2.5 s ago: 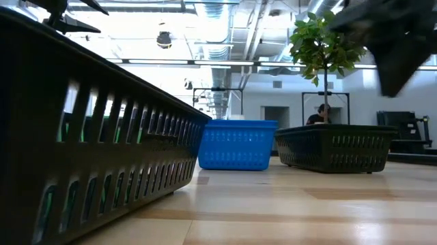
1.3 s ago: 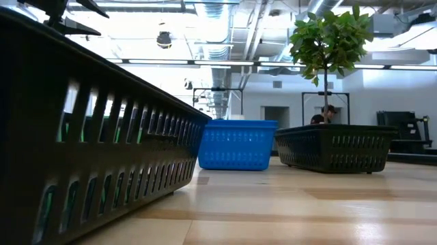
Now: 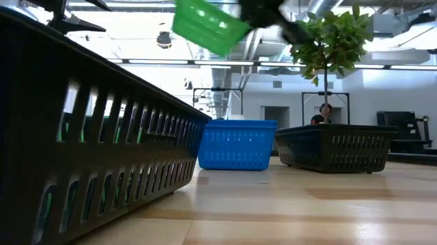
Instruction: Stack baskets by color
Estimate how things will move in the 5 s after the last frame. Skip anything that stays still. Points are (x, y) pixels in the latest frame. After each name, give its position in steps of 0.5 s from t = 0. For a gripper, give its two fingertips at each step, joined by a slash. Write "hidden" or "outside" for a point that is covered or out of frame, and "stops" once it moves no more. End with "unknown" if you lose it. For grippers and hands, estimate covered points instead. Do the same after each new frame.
green plastic basket: (208, 24) (138, 37) (89, 60) (94, 97) (91, 125) (91, 128) (90, 131) stops
robot's left gripper: (108, 30)/(113, 13) (108, 29)/(113, 11) (107, 32)/(112, 14) (106, 34)/(112, 17) (106, 36)/(111, 19) (106, 36)/(111, 19) (103, 41)/(109, 25) stops
robot's right gripper: (230, 45)/(230, 45) (152, 46)/(152, 46) (120, 91)/(121, 92) (128, 108)/(132, 111) (126, 107)/(140, 115) (137, 80)/(152, 90) (157, 67)/(183, 80) (201, 54)/(253, 71) (192, 54)/(240, 71) (189, 56)/(235, 73) (184, 55)/(230, 73)

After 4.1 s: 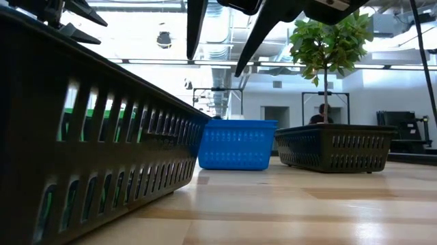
black plastic basket: (85, 136) (85, 136) (85, 136) (85, 136) (85, 136) (85, 136) (84, 134) (90, 124) (116, 124) (207, 108) (267, 60)
robot's right gripper: (190, 55)/(237, 72) (188, 57)/(233, 74) (184, 55)/(230, 73) (191, 80)/(238, 96) (174, 84)/(224, 103) (173, 101)/(219, 118) (163, 106)/(201, 122) (183, 114)/(188, 116) (190, 110)/(191, 110) (223, 47)/(223, 47) (272, 20)/(272, 20)

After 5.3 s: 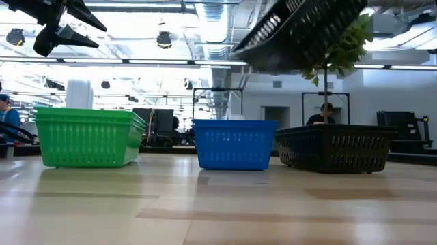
black plastic basket: (303, 31) (340, 59) (341, 99) (343, 123) (343, 124) (344, 129) (345, 133) (356, 135) (353, 129) stops
stack of black baskets: (335, 148) (335, 148) (336, 149) (337, 149) (337, 149) (339, 147) (341, 146) (358, 147) (356, 149) stops
robot's left gripper: (100, 46)/(107, 32) (100, 46)/(107, 32) (99, 46)/(107, 32) (100, 46)/(107, 32) (97, 51)/(104, 36) (97, 52)/(104, 37) (95, 54)/(101, 39) (63, 77)/(71, 62) (56, 80)/(62, 65) stops
robot's right gripper: (289, 0)/(289, 0) (323, 32)/(323, 32) (325, 74)/(325, 74) (328, 97)/(337, 102) (327, 120)/(340, 125) (324, 119)/(326, 120) (323, 135)/(329, 137) (340, 139)/(354, 141) (324, 112)/(343, 115) (340, 107)/(357, 107) (342, 92)/(360, 91)

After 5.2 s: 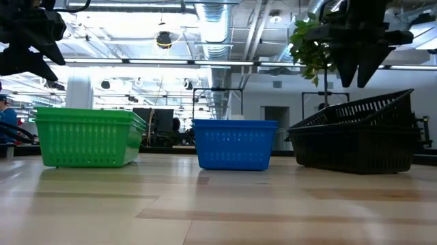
black plastic basket: (354, 127) (354, 127) (355, 124) (343, 119) (350, 135) (352, 142) stops
robot's left gripper: (58, 81)/(64, 67) (58, 81)/(66, 67) (59, 81)/(65, 67) (59, 80)/(66, 67) (59, 80)/(66, 67) (61, 80)/(68, 67) (56, 80)/(62, 66) (52, 63)/(53, 41) outside outside outside
robot's right gripper: (344, 88)/(361, 88) (349, 107)/(363, 104) (357, 105)/(358, 105) (337, 104)/(338, 104) (352, 118)/(356, 119) (355, 127)/(371, 128) (346, 108)/(363, 112) (344, 91)/(361, 99) (346, 91)/(362, 98) (345, 90)/(361, 98) (343, 88)/(357, 97)

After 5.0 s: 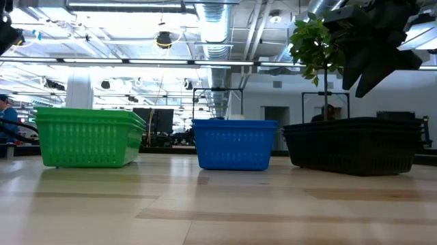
blue plastic basket: hidden hidden (17, 119) (48, 70) (99, 26) (171, 33) (186, 54) (191, 56) (196, 58) (201, 59) (206, 61)
robot's left gripper: outside outside outside outside (104, 66)/(104, 66) (154, 56)/(154, 56) (173, 65)/(173, 65) (173, 74)/(173, 74) (187, 68)/(187, 68) (189, 67)/(189, 67) (197, 64)/(197, 64)
robot's right gripper: (343, 88)/(357, 97) (333, 82)/(347, 92) (313, 42)/(325, 58) (340, 13)/(351, 35) (327, 9)/(334, 27) (280, 9)/(288, 28) (258, 23)/(268, 35) (251, 43)/(261, 52) (227, 46)/(240, 57) (222, 39)/(236, 53) (225, 46)/(239, 58)

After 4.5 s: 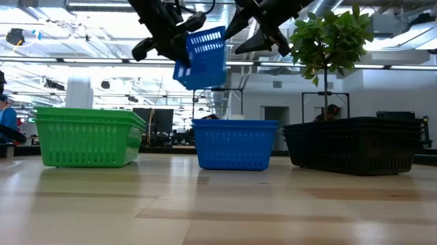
blue plastic basket: (201, 59) (206, 61) (211, 64) (218, 65) (229, 71) (235, 85) (232, 102) (237, 117) (243, 132) (245, 137) (245, 137)
stack of blue baskets: (234, 144) (234, 144) (234, 144) (234, 144) (234, 144) (234, 144) (235, 144) (239, 145) (243, 145) stops
robot's left gripper: (189, 67)/(189, 67) (197, 64)/(197, 64) (198, 64)/(198, 64) (198, 65)/(211, 52) (183, 13)/outside (161, 3)/outside (159, 10)/outside (159, 9)/outside (159, 10)/outside (156, 1)/outside outside
robot's right gripper: (222, 39)/(236, 53) (225, 46)/(239, 58) (228, 61)/(229, 62) (234, 67)/(234, 67) (243, 76)/(243, 76) (259, 91)/(259, 91) (253, 103)/(254, 103) (258, 104)/(261, 105) (256, 102)/(272, 112) (261, 59)/(275, 70) outside

